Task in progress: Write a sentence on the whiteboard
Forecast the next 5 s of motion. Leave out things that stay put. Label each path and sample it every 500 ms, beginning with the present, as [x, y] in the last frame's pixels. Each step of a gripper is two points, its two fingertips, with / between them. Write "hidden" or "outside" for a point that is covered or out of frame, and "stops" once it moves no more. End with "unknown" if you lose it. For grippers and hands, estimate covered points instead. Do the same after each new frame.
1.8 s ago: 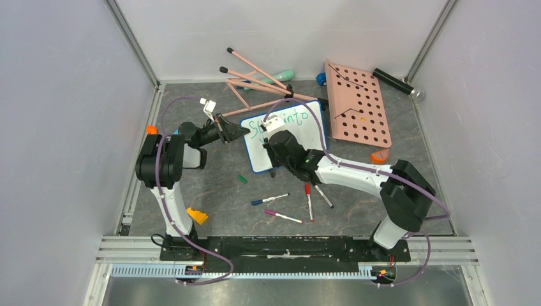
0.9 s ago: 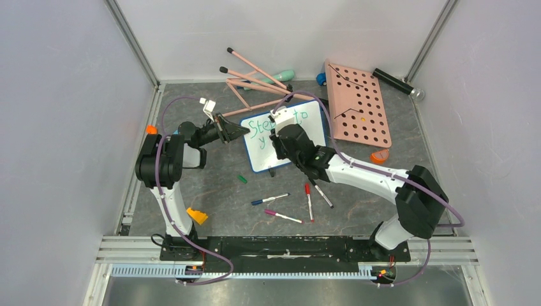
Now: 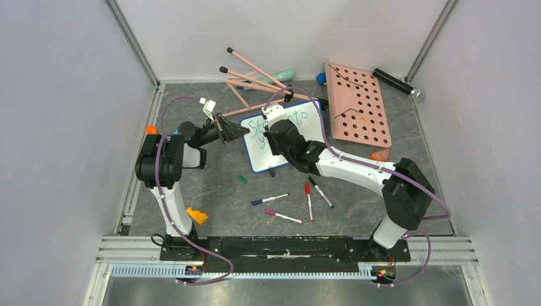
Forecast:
green marker: [267, 136] [269, 139] [270, 137] [268, 134] [277, 134] [277, 133] [278, 134] [280, 135] stops
robot's right gripper: [273, 138]/[274, 137] [274, 144]/[275, 143] [276, 140]/[277, 140] [273, 138]/[274, 137] [282, 138]/[283, 137] [282, 137]/[283, 136] [281, 137]/[282, 137] [284, 142]/[285, 142] [284, 134]/[285, 134] [286, 140]/[287, 140] [287, 140]/[288, 140]

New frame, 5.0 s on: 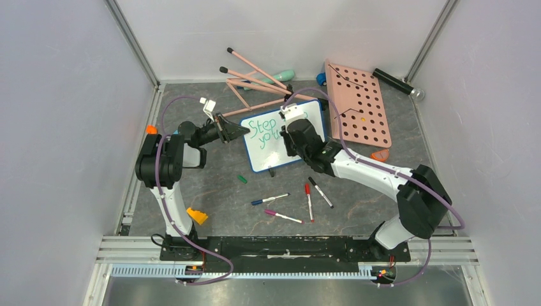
green marker: [283, 134] [281, 131] [280, 130] [281, 129] [281, 129] [283, 129] [285, 133] [283, 129] [291, 133] [299, 137] [299, 142]
robot's right gripper: [287, 140]/[288, 140] [286, 134]/[287, 134] [286, 135]/[287, 134] [288, 134]/[289, 133] [288, 133]/[289, 133] [289, 134]/[290, 133] [290, 138]/[291, 138] [290, 134]/[291, 134] [291, 132]/[292, 132] [299, 140]/[300, 139] [300, 146]/[301, 145]

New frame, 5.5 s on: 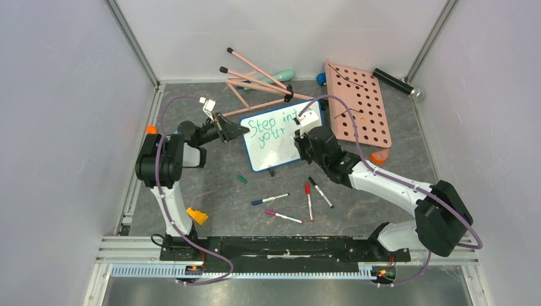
green marker: [297, 140] [293, 137] [292, 137] [288, 139] [285, 141] [286, 145] [286, 146] [284, 142] stops
robot's right gripper: [297, 141]/[298, 141] [294, 139]/[295, 138] [293, 140]/[294, 139] [289, 145]/[290, 145] [288, 145]/[289, 145] [291, 154]/[291, 153] [289, 151]/[290, 150] [288, 144]/[288, 143] [288, 144]/[289, 143] [290, 143]/[291, 143] [288, 148]/[289, 148]

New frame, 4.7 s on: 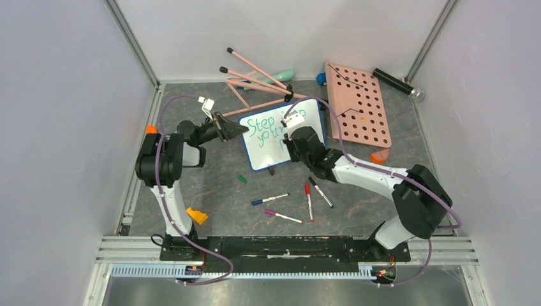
green marker: [285, 141] [288, 141] [290, 140] [289, 139] [287, 138] [287, 140] [288, 139] [289, 137] [291, 137] [297, 134] [295, 135]
robot's right gripper: [290, 146]/[291, 145] [287, 148]/[288, 148] [295, 144]/[296, 144] [295, 143]/[296, 142] [292, 142]/[293, 141] [292, 145]/[293, 144] [296, 143]/[297, 143] [293, 141]/[294, 140] [296, 141]/[297, 141] stops

